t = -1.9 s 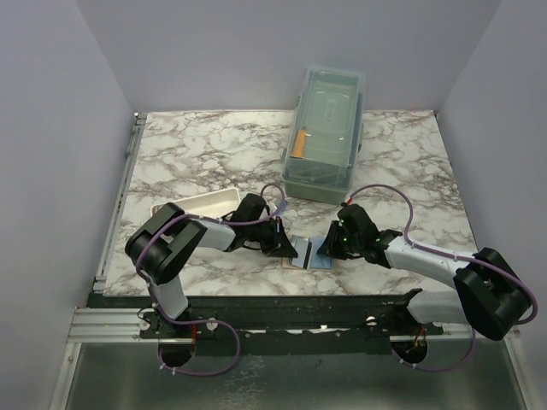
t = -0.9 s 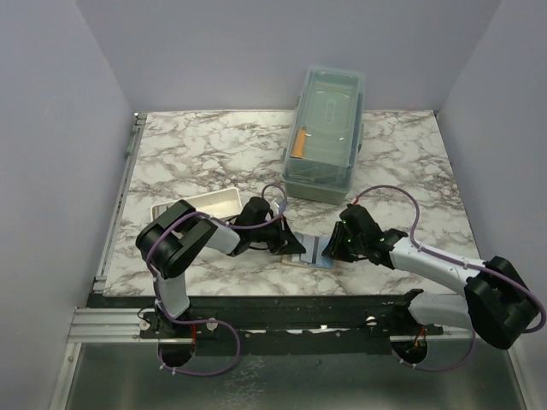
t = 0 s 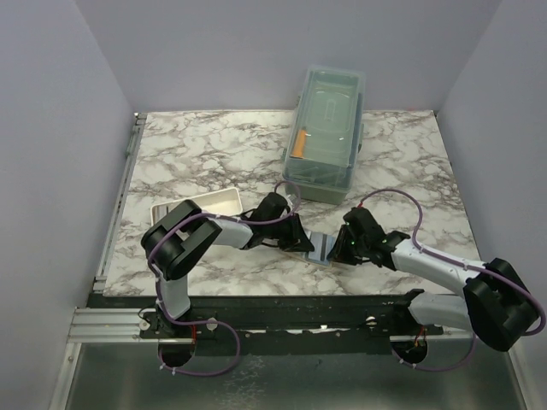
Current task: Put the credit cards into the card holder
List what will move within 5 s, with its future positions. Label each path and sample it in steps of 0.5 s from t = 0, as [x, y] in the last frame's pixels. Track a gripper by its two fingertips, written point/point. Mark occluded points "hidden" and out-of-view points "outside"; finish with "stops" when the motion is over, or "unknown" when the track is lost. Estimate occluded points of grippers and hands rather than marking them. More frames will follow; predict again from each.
grey credit card with black stripe: [317, 247] [315, 248] [316, 249] [317, 250] [318, 251] [318, 251] [318, 251] [319, 250] [318, 248] [313, 247] [301, 246]
robot's left gripper: [311, 249]/[313, 248] [303, 244]/[313, 243] [308, 240]/[317, 238] [313, 240]/[323, 239] [312, 241]/[325, 241] [306, 243]/[320, 243] [314, 244]/[315, 244] [310, 246]/[310, 246] [309, 246]/[309, 246] [305, 244]/[312, 243] [250, 210]/[266, 204]
robot's right gripper: [328, 257]/[333, 259] [329, 256]/[335, 258] [329, 255]/[335, 257] [328, 254]/[333, 256] [330, 249]/[336, 251] [329, 249]/[338, 252] [326, 243]/[331, 245] [323, 245]/[330, 248] [322, 247]/[329, 250] [312, 245]/[318, 247] [281, 244]/[291, 245]

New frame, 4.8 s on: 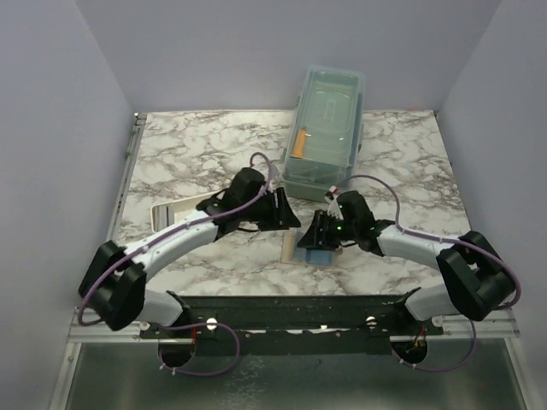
white rectangular tray: [197, 212] [197, 212] [197, 212] [197, 212] [197, 212] [194, 211] [192, 211] [191, 210] [191, 210] [189, 210] [182, 209]
robot's left gripper: [289, 226]/[300, 224] [189, 217]/[214, 203] [160, 219]/[185, 212] [157, 217]/[174, 215] [158, 218]/[167, 217] [160, 216]/[163, 216] [158, 213]/[161, 212] [158, 212]/[161, 212] [152, 217]/[166, 217] [153, 216]/[157, 216] [154, 212]/[155, 212]
robot's right gripper: [298, 245]/[306, 247] [289, 237]/[301, 238] [303, 242]/[315, 242] [311, 239]/[323, 238] stops

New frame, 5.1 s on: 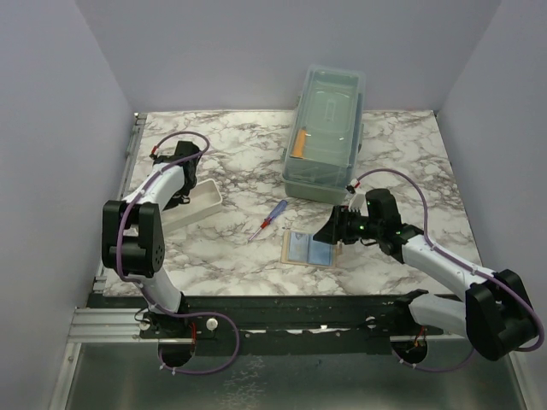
white rectangular tray: [180, 208] [180, 208] [190, 205] [203, 197] [215, 187] stops
robot's left gripper: [154, 211]/[154, 211] [156, 210]/[156, 210] [174, 213]/[174, 213] [208, 193]/[208, 193] [198, 194]/[200, 193] [192, 197]/[198, 196] [191, 196]/[196, 194] [195, 193]/[195, 193] [187, 193]/[193, 191] [183, 197]/[191, 194] [180, 197]/[189, 196]

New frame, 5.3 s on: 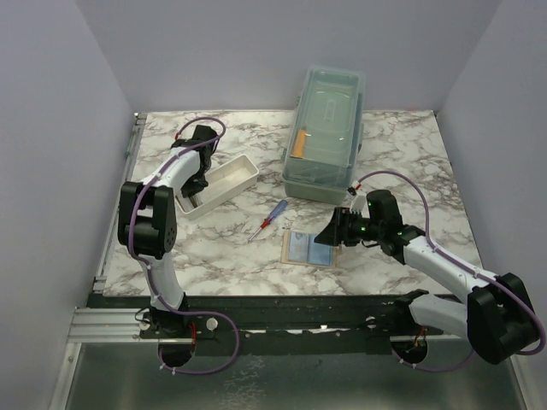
robot's left gripper: [184, 195]/[187, 195] [187, 192]/[187, 192] [181, 179]/[181, 179] [180, 176]/[192, 173] [172, 194]/[195, 188] [174, 198]/[196, 192] [186, 194]/[194, 192] [187, 195]/[195, 193] [188, 200]/[200, 198] [192, 195]/[201, 194] [199, 190]/[199, 190]

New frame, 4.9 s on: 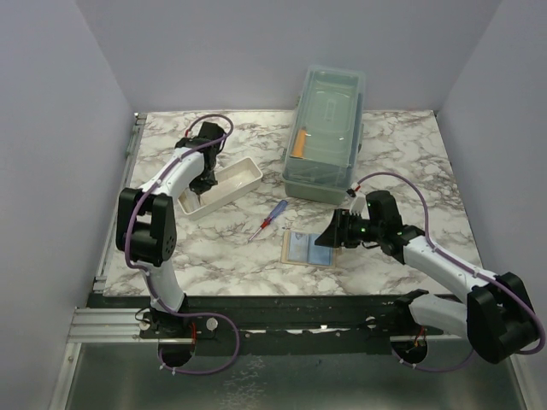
gold credit card: hidden hidden hidden [315, 265] [311, 254] [311, 225] [311, 222] [306, 231] [299, 245] [301, 249] [303, 250]
robot's left gripper: [199, 192]/[199, 192] [231, 162]/[231, 162] [301, 239]/[301, 239] [311, 256]/[311, 256] [287, 211]/[298, 212] [304, 226]/[310, 226] [313, 226]/[313, 226] [303, 234]/[303, 234] [301, 250]/[301, 250] [302, 253]/[302, 253] [304, 253]/[304, 253]
robot's right gripper: [316, 241]/[327, 242] [317, 239]/[328, 238] [314, 247]/[318, 242] [316, 258]/[316, 258] [314, 248]/[314, 248] [316, 222]/[316, 222] [318, 217]/[318, 217] [322, 231]/[328, 234] [325, 250]/[325, 250] stops

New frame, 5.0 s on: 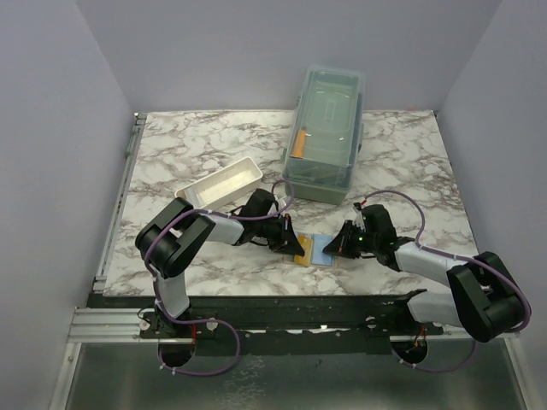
robot's left gripper: [304, 253]/[304, 253] [305, 253]/[305, 253] [306, 253]/[306, 253] [304, 251]/[304, 251] [303, 250]/[303, 250] [305, 250]/[305, 250] [305, 251]/[305, 251] [305, 252]/[305, 252] [311, 249]/[311, 249] [313, 251]/[314, 250] [311, 244]/[311, 244]

